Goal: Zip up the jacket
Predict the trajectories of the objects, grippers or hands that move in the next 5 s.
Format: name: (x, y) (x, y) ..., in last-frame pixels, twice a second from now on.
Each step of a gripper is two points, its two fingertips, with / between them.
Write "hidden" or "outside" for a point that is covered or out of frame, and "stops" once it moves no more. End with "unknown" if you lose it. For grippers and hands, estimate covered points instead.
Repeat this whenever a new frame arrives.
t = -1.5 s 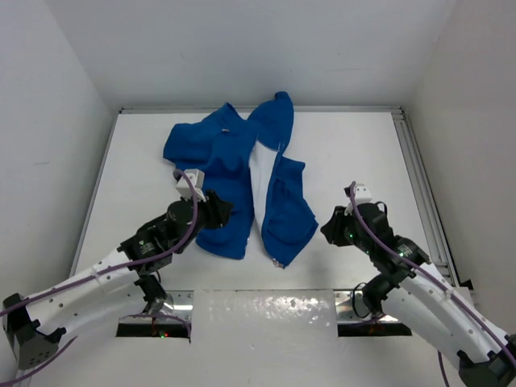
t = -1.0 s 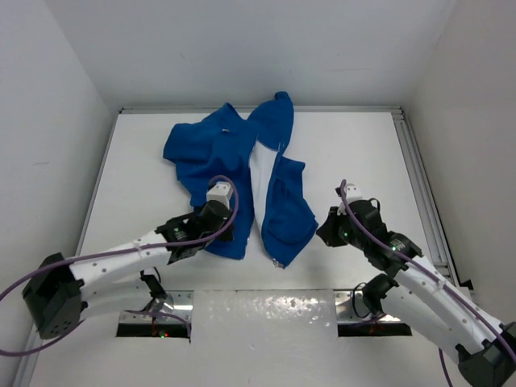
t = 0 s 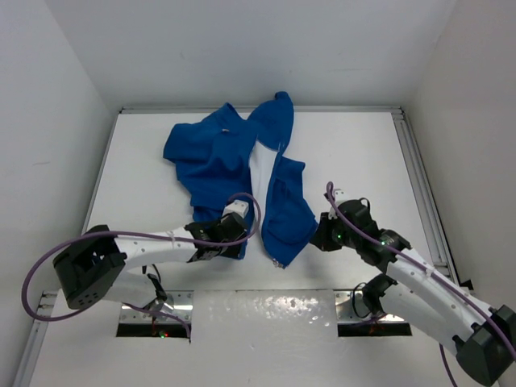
robot's left gripper: (230, 243)/(237, 245) (234, 240)/(238, 241) (244, 233)/(244, 233) (242, 211)/(242, 211) (244, 212)/(244, 212) (246, 213)/(246, 213) (242, 216)/(250, 215) (237, 215)/(243, 214) (235, 215)/(240, 214) (241, 218)/(244, 218) (243, 217)/(243, 217)
robot's right gripper: (311, 239)/(311, 239) (307, 240)/(312, 239) (298, 234)/(298, 234) (257, 213)/(266, 215) (250, 218)/(256, 220) (249, 217)/(252, 219) (245, 217)/(245, 217) (241, 217)/(241, 217) (242, 210)/(242, 210) stops

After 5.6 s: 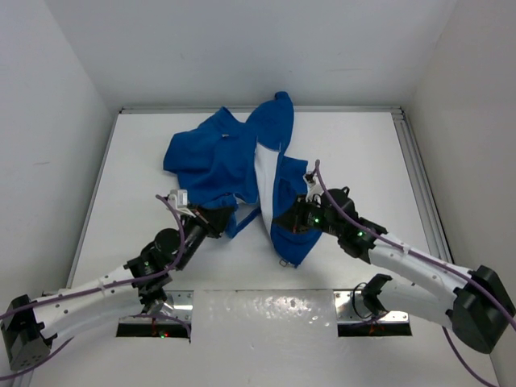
robot's left gripper: (230, 204)/(230, 204) (227, 210)/(227, 210) (229, 213)/(229, 213) (230, 214)/(230, 214) (228, 213)/(228, 213) (225, 213)/(225, 213) (222, 212)/(222, 212) (223, 213)/(223, 213) (222, 213)/(222, 213) (221, 213)/(221, 213) (222, 208)/(222, 208)
robot's right gripper: (274, 220)/(274, 220) (304, 255)/(314, 255) (301, 254)/(304, 253) (294, 257)/(303, 253) (293, 256)/(304, 251) (293, 259)/(295, 257) (277, 260)/(282, 259) (274, 262)/(286, 258) (273, 264)/(285, 258) (278, 259)/(278, 259) (256, 233)/(256, 233)

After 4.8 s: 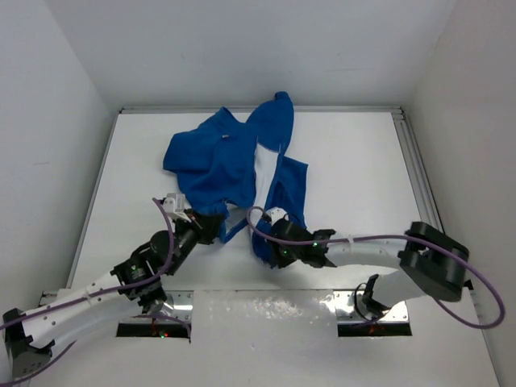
robot's left gripper: (222, 213)/(222, 213) (219, 204)/(219, 204) (223, 207)/(223, 207) (228, 207)/(228, 207) (239, 208)/(239, 208) (242, 209)/(242, 209) (233, 211)/(233, 211) (225, 210)/(225, 210) (226, 208)/(226, 208) (225, 200)/(225, 200) (237, 202)/(237, 202)
robot's right gripper: (272, 258)/(272, 258) (257, 229)/(257, 229) (256, 229)/(256, 229) (255, 219)/(255, 219) (257, 209)/(257, 209) (259, 207)/(259, 207) (265, 218)/(265, 218) (277, 254)/(277, 254) (256, 238)/(256, 238) (261, 216)/(261, 216) (263, 207)/(263, 207)

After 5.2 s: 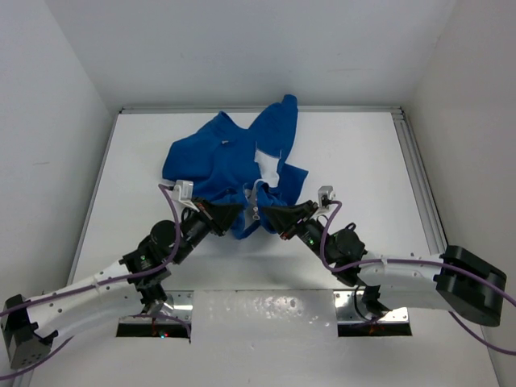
robot's left gripper: (241, 203)/(241, 203) (244, 204)/(244, 204) (246, 204)/(246, 204) (244, 203)/(244, 203) (245, 203)/(245, 203) (246, 204)/(246, 204) (247, 206)/(247, 206) (247, 208)/(247, 208) (246, 214)/(246, 214) (248, 223)/(248, 223) (245, 235)/(245, 235)
robot's right gripper: (264, 205)/(264, 205) (263, 206)/(263, 206) (263, 205)/(263, 205) (264, 205)/(264, 205) (263, 206)/(263, 206) (263, 205)/(263, 205) (263, 205)/(263, 205) (261, 201)/(261, 201) (255, 202)/(255, 202) (257, 212)/(257, 212) (254, 222)/(254, 222)

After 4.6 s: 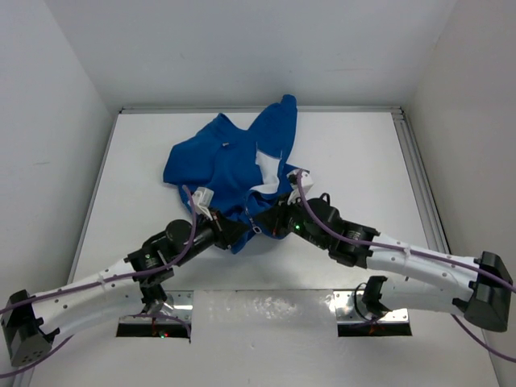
robot's left gripper: (248, 225)/(248, 225) (245, 238)/(245, 238) (248, 243)/(248, 243) (247, 256)/(247, 256) stops
robot's right gripper: (256, 213)/(256, 213) (254, 223)/(254, 223) (258, 227)/(258, 227) (267, 238)/(285, 235) (270, 270)/(271, 270) (256, 278)/(264, 273) (253, 272)/(259, 268) (252, 268)/(258, 265) (255, 265)/(256, 264) stops

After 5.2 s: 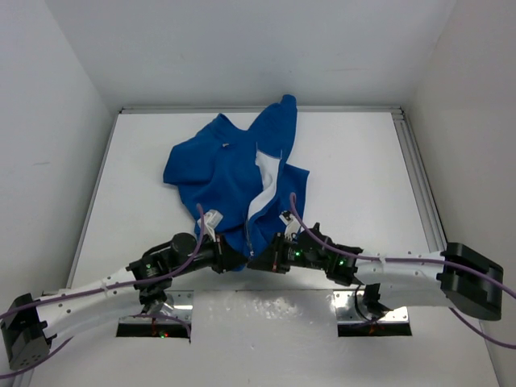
robot's left gripper: (246, 257)/(246, 257) (244, 249)/(244, 249) (240, 245)/(240, 245) (243, 248)/(243, 248) (239, 272)/(239, 272) (242, 272)/(242, 272) (243, 273)/(243, 273) stops
robot's right gripper: (249, 263)/(249, 263) (248, 243)/(248, 243) (241, 234)/(241, 234) (256, 230)/(256, 230) (270, 214)/(270, 214) (257, 259)/(257, 259) (249, 268)/(250, 264) (244, 270)/(245, 265) (244, 268)/(245, 261) (247, 264)/(249, 255) (251, 270)/(253, 262)

